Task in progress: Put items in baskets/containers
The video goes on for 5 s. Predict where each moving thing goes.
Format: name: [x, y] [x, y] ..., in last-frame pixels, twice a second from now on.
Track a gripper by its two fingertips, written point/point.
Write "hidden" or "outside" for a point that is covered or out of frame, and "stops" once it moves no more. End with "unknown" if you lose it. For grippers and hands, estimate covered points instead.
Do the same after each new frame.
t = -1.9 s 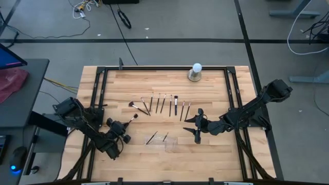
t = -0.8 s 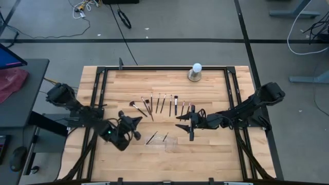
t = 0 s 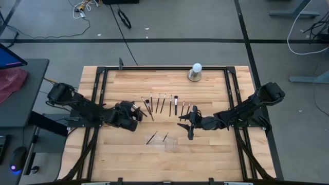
round-headed makeup brush: [150, 110] [150, 110] [150, 110] [150, 110] hidden hidden hidden hidden hidden hidden [143, 116]
small-tipped black makeup brush: [146, 106] [146, 106] hidden hidden hidden hidden hidden hidden hidden hidden [137, 109]
thin black makeup brush: [152, 103] [152, 103] [152, 103] [152, 103] [153, 103] [153, 103] [154, 103] [160, 104] stops
robot's left gripper: [133, 104]/[140, 107] [141, 103]/[147, 106] [148, 104]/[153, 107] [147, 106]/[151, 109] [144, 106]/[149, 109] [144, 107]/[148, 109] [145, 111]/[146, 111] [144, 111]/[144, 111] [145, 113]/[145, 113] [145, 114]/[145, 114] [143, 115]/[145, 118]

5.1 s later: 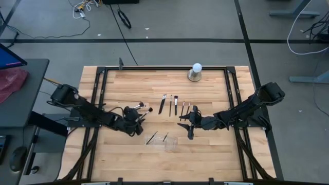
round-headed makeup brush: [143, 116] [144, 116] [145, 117] [148, 117] [153, 119] [159, 123] [163, 125] [166, 128] [178, 129] [180, 141] [174, 140]
robot's left gripper: [142, 115]/[145, 119] [142, 115]/[144, 117] [143, 117]/[143, 117] [148, 117]/[148, 117] [154, 118]/[154, 118] [162, 124]/[162, 125] [163, 125]/[163, 126] [163, 125]/[163, 126] [161, 116]/[161, 124] [151, 119]/[152, 125] [149, 119]/[151, 126]
robot's right gripper: [177, 124]/[179, 118] [177, 124]/[179, 117] [177, 124]/[179, 117] [177, 124]/[179, 117] [176, 121]/[177, 115] [168, 124]/[169, 115] [167, 129]/[166, 122] [168, 129]/[168, 129] [184, 129]/[184, 128] [182, 140]/[182, 139] [175, 139]/[175, 139]

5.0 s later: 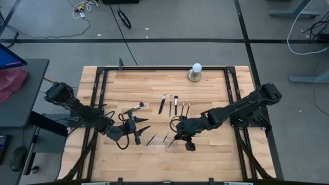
fan-shaped makeup brush: [134, 108] [134, 108] [134, 108] [134, 108] [134, 108] [132, 107] [131, 106] [134, 106] [147, 106] [161, 110] [166, 114]
robot's left gripper: [149, 119]/[151, 126] [148, 120]/[150, 126] [148, 120]/[150, 126] [139, 113]/[143, 118] [129, 107]/[133, 110] [128, 106]/[132, 109] [127, 108]/[128, 108] [131, 108]/[132, 108] [147, 107]/[147, 107] [160, 113]/[160, 114] [166, 114]/[166, 115]
robot's right gripper: [175, 139]/[175, 139] [174, 141]/[174, 140] [176, 139]/[176, 131] [184, 130]/[184, 121] [185, 133]/[185, 125] [184, 133]/[185, 125] [184, 133]/[185, 125] [184, 133]/[184, 125] [179, 128]/[180, 120] [168, 118]/[170, 111] [167, 116]/[168, 111]

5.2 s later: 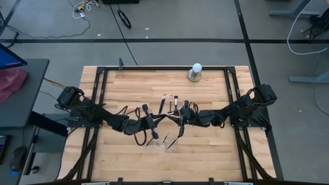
fan-shaped makeup brush: [166, 114] [166, 113] [167, 113] [172, 122] [178, 132] [177, 138] [175, 139] stops
robot's left gripper: [165, 113]/[165, 114] [164, 112]/[165, 113] [164, 113]/[165, 114] [159, 111]/[163, 119] [146, 114]/[151, 123] [146, 114]/[151, 121] [146, 114]/[150, 121] [146, 114]/[151, 122] [146, 114]/[150, 121] [137, 104]/[141, 109] [135, 108]/[139, 112]
robot's right gripper: [167, 117]/[168, 114] [168, 114]/[170, 107] [169, 111]/[169, 110] [177, 113]/[177, 113] [185, 137]/[185, 136] [177, 138]/[177, 138] [172, 140]/[172, 139] [172, 141]/[172, 136] [183, 127]/[184, 120] [189, 124]/[190, 119] [187, 125]/[188, 120]

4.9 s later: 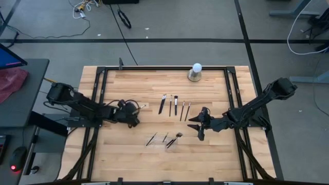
small-tipped black makeup brush: [137, 109] [137, 110] [140, 110] [151, 112] [164, 117] [166, 118] [169, 125] [167, 134] [163, 138] [163, 139] [162, 141]
robot's left gripper: [135, 108]/[139, 112] [134, 111]/[135, 113] [137, 111]/[137, 111] [151, 113]/[151, 113] [163, 118]/[163, 118] [163, 118]/[163, 119] [159, 114]/[161, 121] [144, 115]/[148, 123] stops
robot's right gripper: [188, 125]/[189, 120] [186, 125]/[187, 120] [186, 125]/[187, 120] [182, 126]/[182, 121] [169, 125]/[170, 116] [167, 118]/[168, 114] [174, 119]/[174, 119] [165, 138]/[165, 138] [162, 136]/[162, 135] [162, 135]/[162, 133] [170, 123]/[171, 117]

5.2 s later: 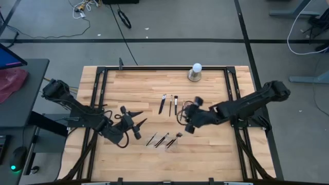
slim detail makeup brush: [188, 112] [188, 112] [188, 112] [189, 112] [193, 112] [194, 112] [191, 115] [187, 118] [181, 123] [174, 127] [174, 127]
robot's left gripper: [143, 112]/[147, 118] [145, 108]/[150, 114] [147, 109]/[151, 114] [147, 109]/[151, 114] [147, 109]/[151, 114] [147, 109]/[151, 114] [147, 109]/[151, 114] [156, 113]/[159, 120] [167, 120]/[166, 129] [167, 120]/[167, 129] [171, 126]/[171, 129]
robot's right gripper: [182, 115]/[184, 110] [190, 113]/[194, 109] [187, 108]/[193, 105] [189, 111]/[192, 108] [193, 113]/[195, 110] [195, 113]/[196, 111] [196, 110]/[197, 110] [190, 111]/[190, 111] [173, 127]/[173, 127] stops

